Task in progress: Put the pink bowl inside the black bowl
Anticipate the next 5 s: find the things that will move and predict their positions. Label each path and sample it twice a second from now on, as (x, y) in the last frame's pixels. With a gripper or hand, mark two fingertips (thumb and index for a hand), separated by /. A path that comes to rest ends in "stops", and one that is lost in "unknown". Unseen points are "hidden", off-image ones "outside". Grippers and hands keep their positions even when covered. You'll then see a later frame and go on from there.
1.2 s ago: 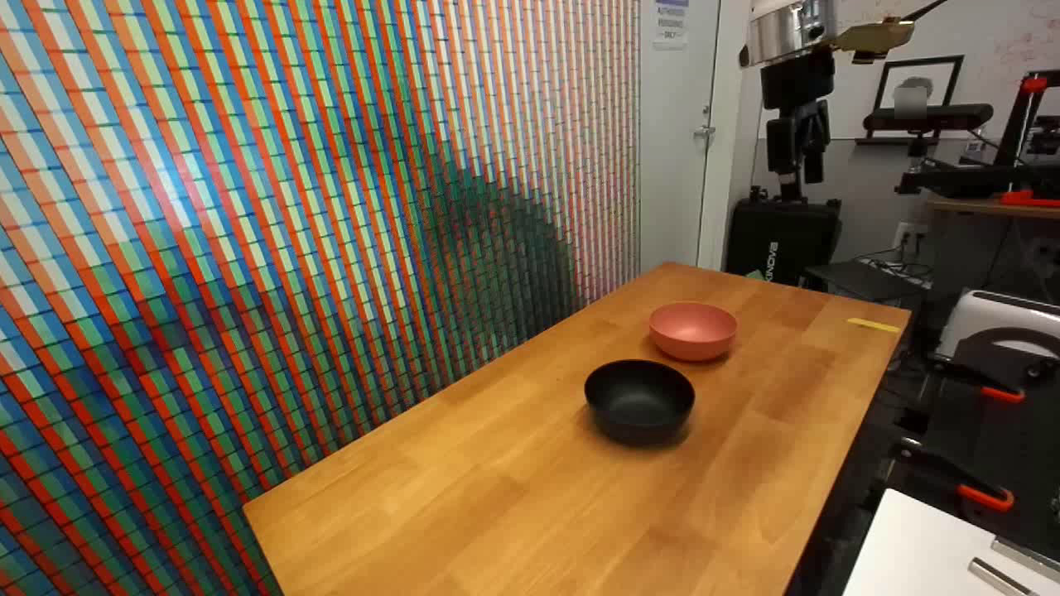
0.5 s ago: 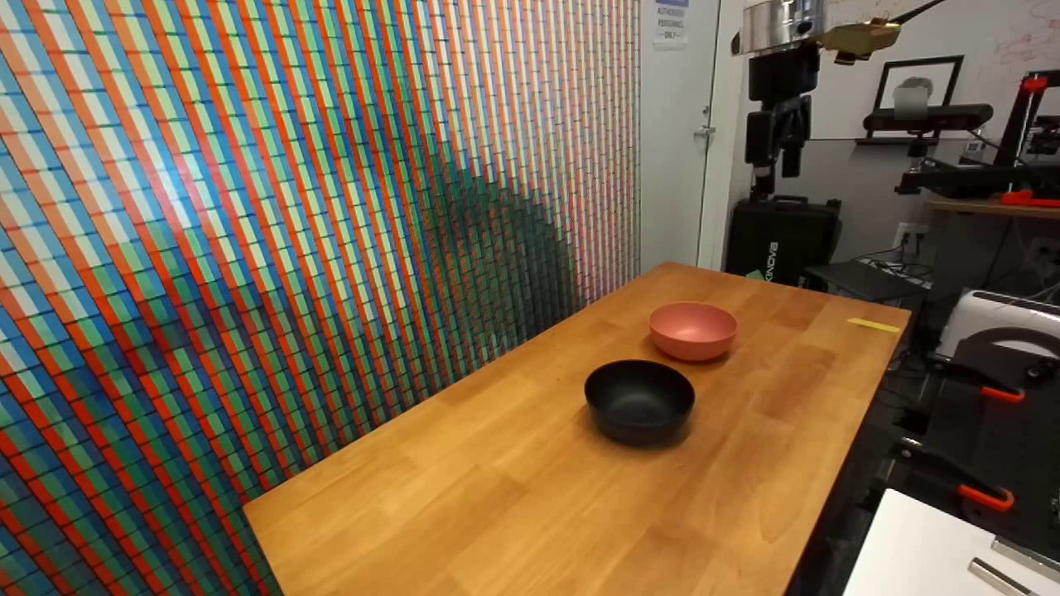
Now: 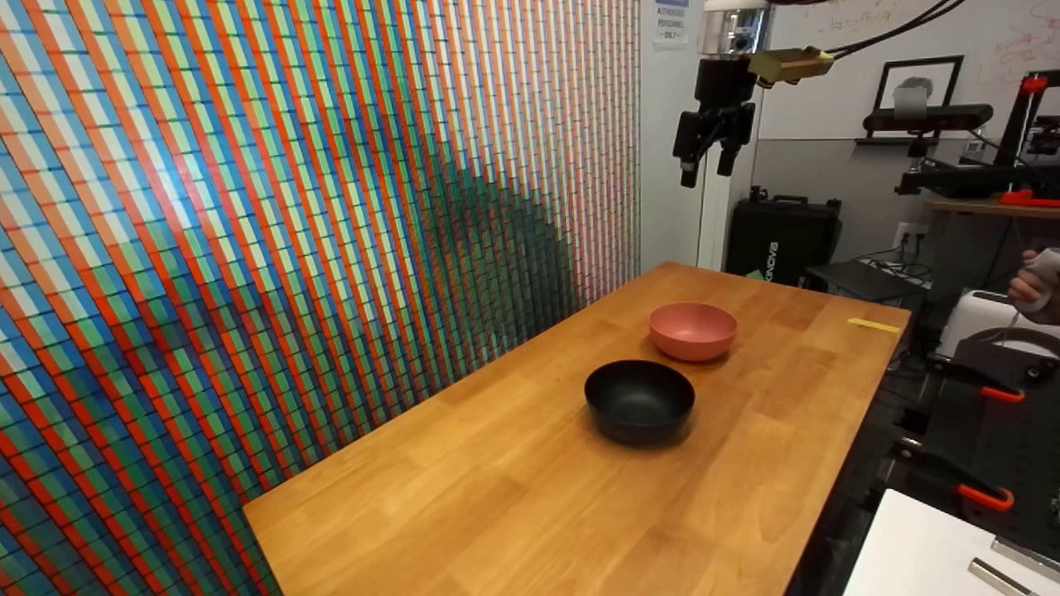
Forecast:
pink bowl: (692, 331) (692, 331) (692, 331) (692, 331) (694, 331) (689, 326) (680, 318) (671, 307) (682, 304) (705, 319) (698, 327)
human hand: (1027, 255)/(1012, 283) outside outside outside outside (1022, 323)/(1000, 338) outside outside outside outside (1056, 303)/(1026, 319)
gripper: (723, 176)/(690, 187) (710, 238)/(675, 253) (706, 288)/(673, 309) (688, 318)/(658, 341) (669, 334)/(654, 346) (658, 341)/(657, 343) (664, 331)/(663, 333) (647, 315)/(645, 316) (667, 307)/(665, 309) (697, 325)/(696, 326) (681, 337)/(680, 338)

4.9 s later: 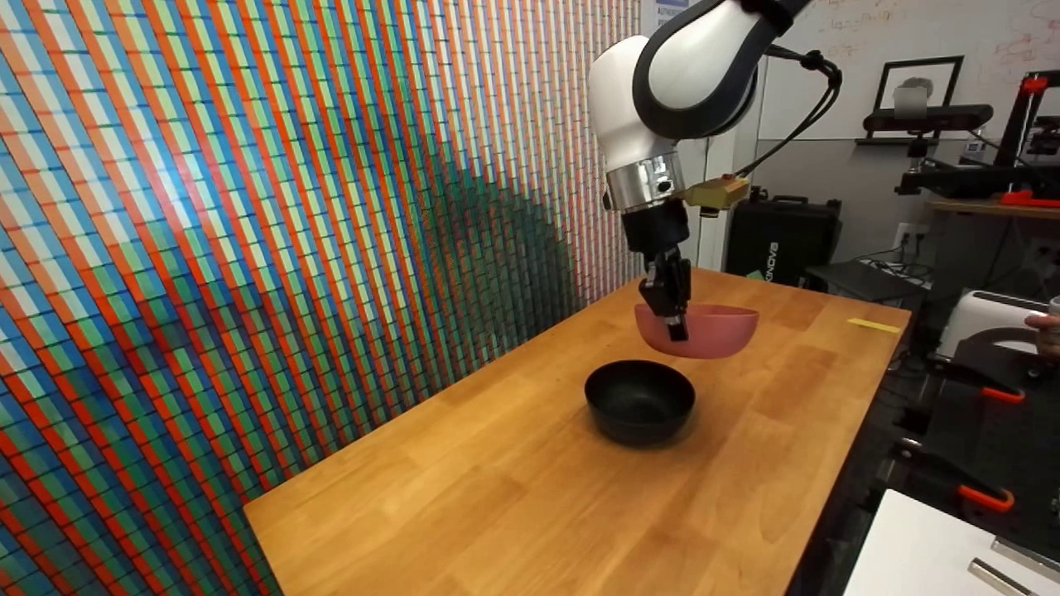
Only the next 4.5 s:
pink bowl: (696, 329) (716, 311) (656, 307) (638, 317) (637, 327) (638, 373) (635, 392) stops
human hand: (1057, 305)/(1027, 321) (1054, 291)/(1022, 307) (1050, 297)/(1036, 324) (1056, 317)/(1046, 338) outside outside outside outside outside outside
gripper: (682, 336)/(681, 338) (705, 325)/(704, 328) (638, 318)/(637, 320) (609, 325)/(607, 327) (615, 338)/(613, 340) (624, 347)/(621, 350) (635, 340)/(618, 359) (639, 318)/(609, 343) (683, 223)/(648, 238) (723, 138)/(685, 147)

